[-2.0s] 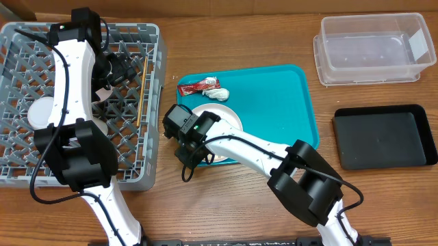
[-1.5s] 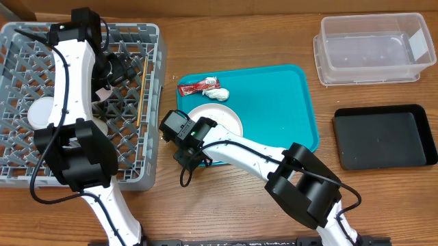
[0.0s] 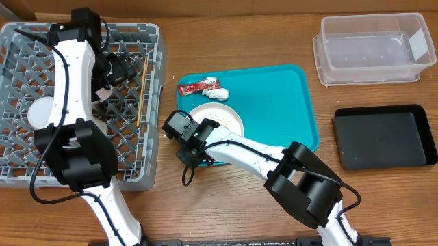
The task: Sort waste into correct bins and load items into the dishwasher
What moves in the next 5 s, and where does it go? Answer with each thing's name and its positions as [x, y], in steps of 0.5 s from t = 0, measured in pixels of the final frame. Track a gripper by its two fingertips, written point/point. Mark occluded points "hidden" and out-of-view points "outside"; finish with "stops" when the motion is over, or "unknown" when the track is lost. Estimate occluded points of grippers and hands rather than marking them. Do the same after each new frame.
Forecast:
pink plate: [216, 129] [221, 125] [229, 122] [237, 120] [244, 119] [256, 111] [279, 93] [331, 86] [368, 88] [388, 95] [392, 101]
white rice: [216, 131] [222, 127] [230, 124] [238, 123] [245, 121] [257, 114] [280, 97] [330, 94] [367, 100] [386, 112] [387, 127]
robot's right gripper: [194, 154]/[195, 153] [201, 147]/[201, 147] [207, 143]/[207, 143] [216, 139]/[216, 139] [221, 136]/[221, 136] [227, 132]/[228, 132] [245, 104]/[245, 104] [299, 75]/[299, 75] [362, 66]/[362, 66] [377, 67]/[377, 67] [388, 72]/[388, 72]

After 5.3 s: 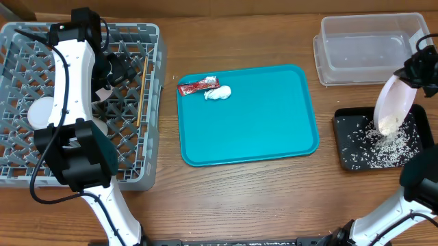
pink plate: [395, 104] [397, 109] [395, 108] [395, 109] [395, 109] [394, 109] [388, 103] [380, 95] [357, 86] [273, 69] [189, 53]
robot's right gripper: [396, 74]/[396, 74] [405, 81]/[406, 81] [404, 79]/[404, 79] [406, 80]/[406, 80] [405, 81]/[405, 81] [404, 81]/[404, 81] [404, 84]/[404, 84] [404, 84]/[403, 84] [372, 60]/[372, 60] [269, 62]/[269, 62] [188, 53]/[188, 53]

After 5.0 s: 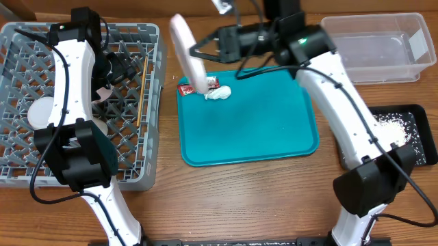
pink plate: [189, 53] [164, 49] [147, 52] [134, 81] [131, 89] stops
robot's left gripper: [102, 98]/[131, 79] [106, 105]/[132, 82] [26, 143]/[38, 104] [27, 145]/[38, 106] [27, 145]/[38, 106] [67, 116]/[88, 84] [184, 86]/[213, 81] [216, 98]/[242, 97] [213, 91]/[227, 90] [207, 97]/[232, 92] [159, 50]/[193, 35]
robot's right gripper: [188, 53]/[188, 53] [155, 43]/[155, 43] [140, 39]/[140, 39] [129, 72]/[129, 72] [121, 61]/[142, 71] outside/[252, 17] [349, 27]/[373, 57] [392, 41]/[419, 73] [374, 34]/[395, 67] [370, 32]/[390, 66] [312, 42]/[340, 62]

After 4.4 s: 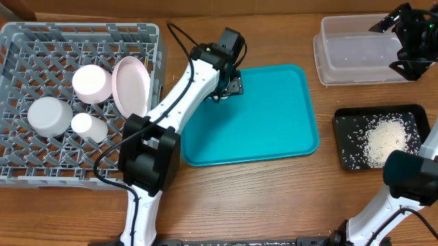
crumpled white napkin: [218, 93] [218, 93] [218, 93] [218, 93] [218, 93] [218, 93] [217, 92] [221, 87] [257, 60] [325, 38] [362, 31]
red wrapper: hidden hidden [198, 86] [198, 86] [198, 86] [198, 86] [198, 86] [198, 87] [203, 89] [206, 90] [208, 91]
robot's left gripper: [208, 95]/[233, 90] [187, 64]/[214, 55] [76, 73]/[110, 46] [69, 77]/[102, 49] stops
robot's right gripper: [370, 31]/[390, 65] [332, 38]/[359, 62] [237, 71]/[261, 76] [218, 94]/[247, 93] [215, 94]/[241, 86] [216, 99]/[238, 91] [220, 97]/[230, 94] [227, 99]/[228, 99] [279, 61]/[280, 61] [360, 48]/[360, 48] [347, 43]/[369, 55]

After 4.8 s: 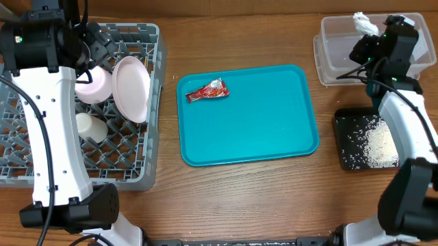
crumpled white napkin: [365, 25] [356, 40] [346, 55] [337, 70] stops
red wrapper: [208, 91] [208, 91] [208, 91] [208, 91] [208, 91] [208, 91] [208, 91] [207, 90] [231, 64] [314, 17] [335, 32]
robot's right gripper: [365, 40]/[367, 41] [339, 53]/[364, 65] [277, 59]/[295, 63] [225, 76]/[250, 88] [203, 83]/[221, 104] [204, 85]/[217, 110] [206, 82]/[216, 103] [213, 93]/[214, 95] [234, 65]/[234, 65] [318, 24]/[318, 24] [380, 32]/[375, 52]

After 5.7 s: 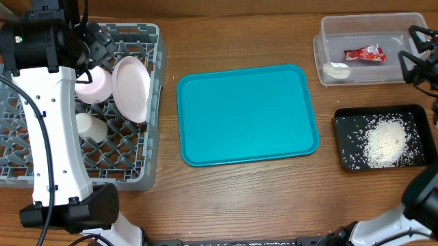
robot's right gripper: [411, 27]/[402, 51] [415, 75]/[414, 103] [371, 120]/[388, 143] [353, 152]/[375, 178] [344, 142]/[377, 154] [325, 140]/[366, 125] [305, 143]/[340, 129] [301, 147]/[335, 134] [309, 141]/[344, 136] [325, 137]/[364, 137] [325, 137]/[364, 137]

